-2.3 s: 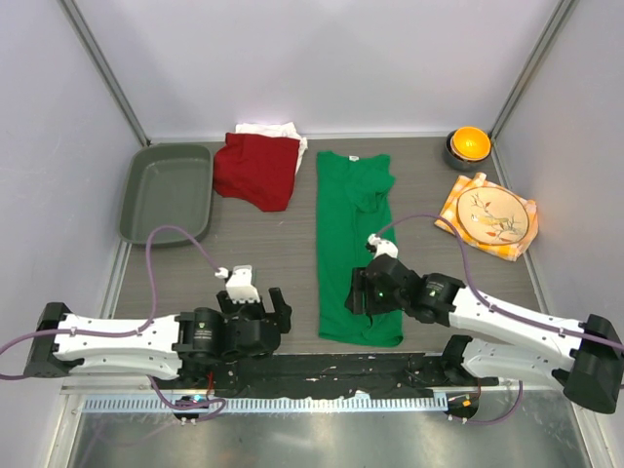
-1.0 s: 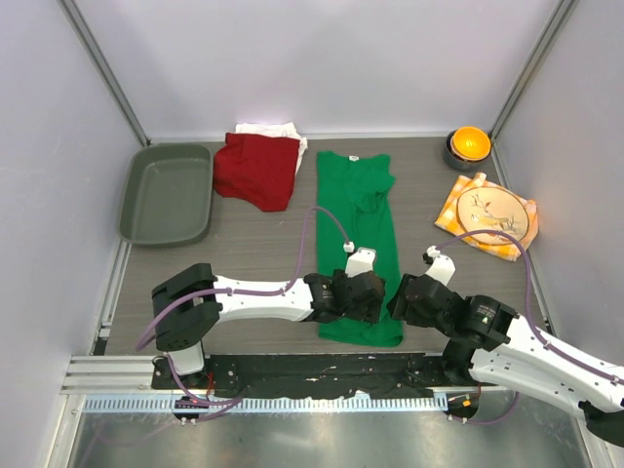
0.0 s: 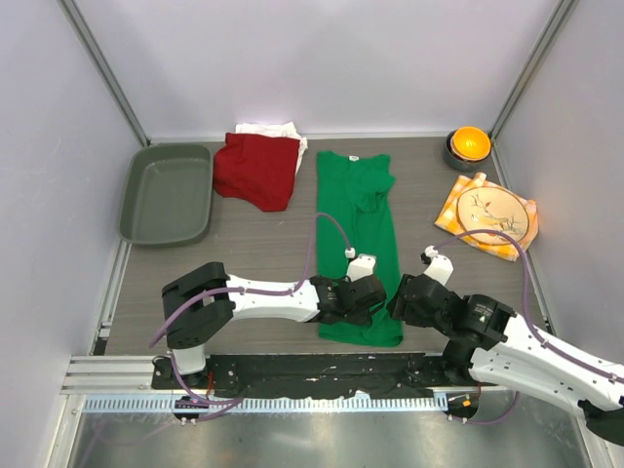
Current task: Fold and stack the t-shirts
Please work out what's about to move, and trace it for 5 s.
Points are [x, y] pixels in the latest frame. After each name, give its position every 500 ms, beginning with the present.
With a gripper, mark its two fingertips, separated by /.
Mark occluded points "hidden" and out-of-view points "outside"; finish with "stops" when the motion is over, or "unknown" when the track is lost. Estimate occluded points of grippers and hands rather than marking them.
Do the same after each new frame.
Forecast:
robot's left gripper: [362, 315]/[362, 315] [347, 310]/[347, 310] [334, 310]/[334, 310] [327, 309]/[327, 309] [326, 307]/[326, 307] [326, 307]/[326, 307] [343, 295]/[343, 295] [362, 312]/[362, 312] [347, 325]/[375, 333] [311, 308]/[346, 314] [274, 304]/[305, 305]
robot's right gripper: [388, 307]/[404, 310] [375, 316]/[390, 318] [364, 321]/[377, 322] [371, 326]/[372, 326] [370, 320]/[370, 320] [359, 327]/[363, 327] [347, 309]/[379, 308] [374, 300]/[409, 303] [384, 304]/[420, 306] [359, 306]/[393, 307] [330, 332]/[354, 332]

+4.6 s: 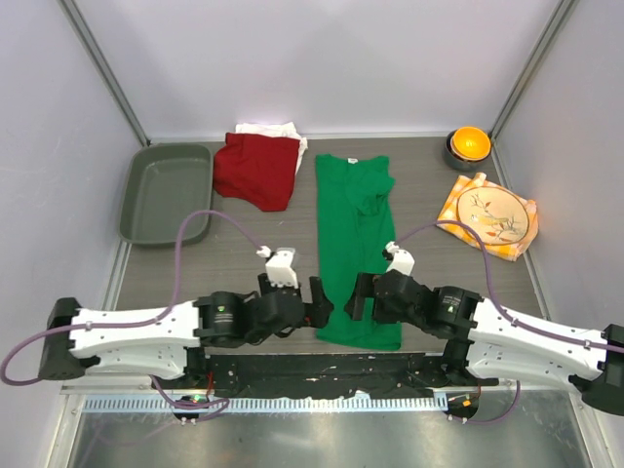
robot's left gripper: [298, 301]/[332, 305] [274, 305]/[305, 306] [281, 310]/[314, 312] [296, 321]/[328, 323] [305, 329]/[331, 324] [328, 330]/[338, 326] [333, 332]/[333, 332] [331, 331]/[331, 331] [324, 329]/[324, 329] [322, 331]/[322, 331] [329, 318]/[329, 318]
robot's right gripper: [346, 309]/[378, 309] [331, 335]/[353, 335] [335, 337]/[351, 338] [348, 305]/[372, 305] [372, 311]/[402, 314] [374, 315]/[405, 318] [380, 329]/[412, 335] [381, 336]/[409, 344] [377, 336]/[400, 346] [382, 343]/[383, 343] [380, 326]/[381, 326]

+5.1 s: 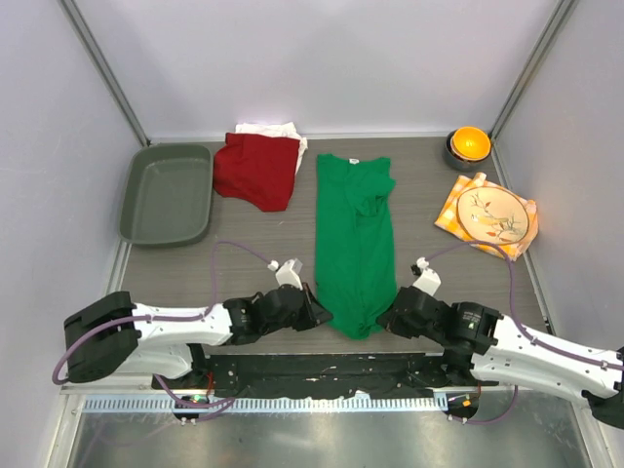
green t-shirt: [355, 245] [355, 230] [355, 220] [354, 214] [351, 209] [349, 209] [350, 209] [350, 209] [351, 212] [352, 217] [352, 217]
robot's left gripper: [330, 314]/[330, 314] [330, 273]/[331, 273] [330, 248]/[330, 248] [327, 224]/[328, 224] [306, 197]/[330, 182] [308, 229]/[334, 219] [326, 244]/[348, 237] [327, 249]/[347, 244] [325, 253]/[344, 248] [339, 267]/[358, 265] [318, 265]/[347, 262]
robot's right gripper: [379, 321]/[379, 322] [381, 277]/[382, 277] [389, 244]/[389, 244] [380, 224]/[380, 225] [371, 198]/[399, 208] [361, 210]/[391, 218] [348, 220]/[375, 226] [336, 226]/[361, 234] [336, 211]/[358, 222] [355, 191]/[378, 202] [380, 235]/[408, 245]

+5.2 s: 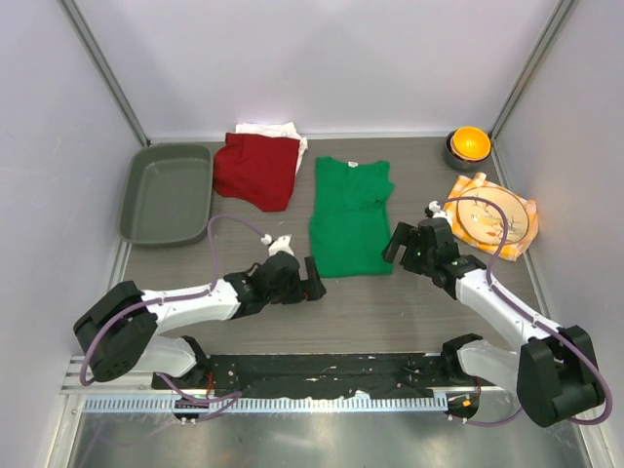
green t-shirt: [352, 217] [352, 217] [352, 217] [351, 218] [335, 254] [333, 245] [332, 236] [331, 227] stops
robot's left gripper: [296, 292]/[325, 289] [308, 282]/[335, 274] [319, 267]/[338, 258] [328, 265]/[328, 265] [322, 315]/[322, 315] [319, 282]/[319, 282] [301, 249]/[302, 249] [302, 221]/[303, 221] [270, 202]/[294, 184] [279, 238]/[305, 223] [271, 271]/[296, 256]
robot's right gripper: [383, 253]/[412, 263] [380, 260]/[406, 271] [374, 256]/[396, 265] [380, 263]/[380, 263] [370, 283]/[371, 283] [372, 266]/[372, 266] [360, 229]/[361, 229] [356, 203]/[356, 203] [342, 177]/[369, 187] [332, 188]/[357, 194] [309, 207]/[328, 213]

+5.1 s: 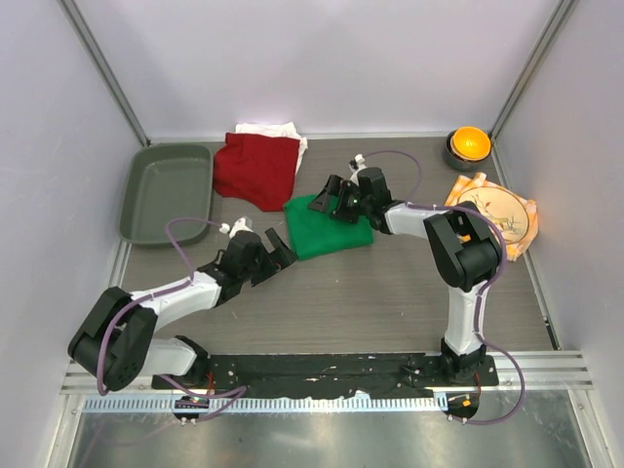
green t-shirt: [329, 224] [344, 225] [361, 229] [371, 233] [371, 233] [371, 233] [371, 232] [370, 233] [363, 250] [353, 269] [346, 276]
robot's left gripper: [272, 270]/[296, 256] [268, 272]/[291, 257] [266, 279]/[290, 265] [270, 269]/[296, 257] [264, 269]/[290, 257] [262, 273]/[288, 261] [262, 274]/[287, 262] [260, 271]/[285, 259] [270, 271]/[292, 259] [296, 279]/[308, 262] [299, 291]/[309, 272]
robot's right gripper: [309, 207]/[330, 214] [328, 212]/[352, 219] [342, 229]/[374, 224] [337, 263]/[361, 238] [347, 287]/[356, 259] [349, 278]/[355, 255] [351, 261]/[361, 238] [351, 255]/[352, 253] [345, 271]/[345, 270] [347, 295]/[348, 293] [338, 288]/[339, 287]

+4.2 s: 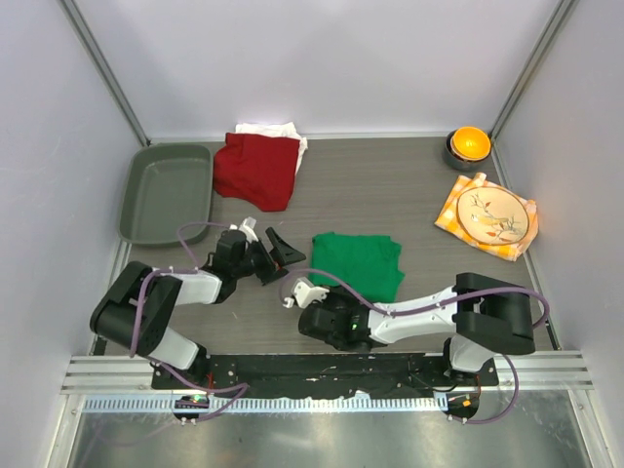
green t-shirt: [357, 266] [350, 273] [342, 279] [338, 284] [337, 286] [338, 261] [334, 223] [320, 187] [289, 169] [266, 153] [254, 144]
robot's left gripper: [288, 272]/[304, 257] [298, 288]/[309, 270] [302, 289]/[310, 268] [312, 283]/[315, 261] [315, 280]/[315, 279] [325, 264]/[326, 263] [315, 215]/[316, 214] [314, 173]/[315, 172] [276, 154]/[277, 154] [267, 139]/[268, 138] [242, 127]/[243, 126]
robot's right gripper: [344, 285]/[345, 284] [347, 293]/[348, 292] [332, 289]/[332, 287] [327, 295]/[328, 293] [321, 301]/[322, 300] [325, 306]/[349, 283] [344, 290]/[382, 279] [341, 298]/[378, 288] [333, 305]/[368, 294] [326, 310]/[361, 298] [325, 310]/[360, 297]

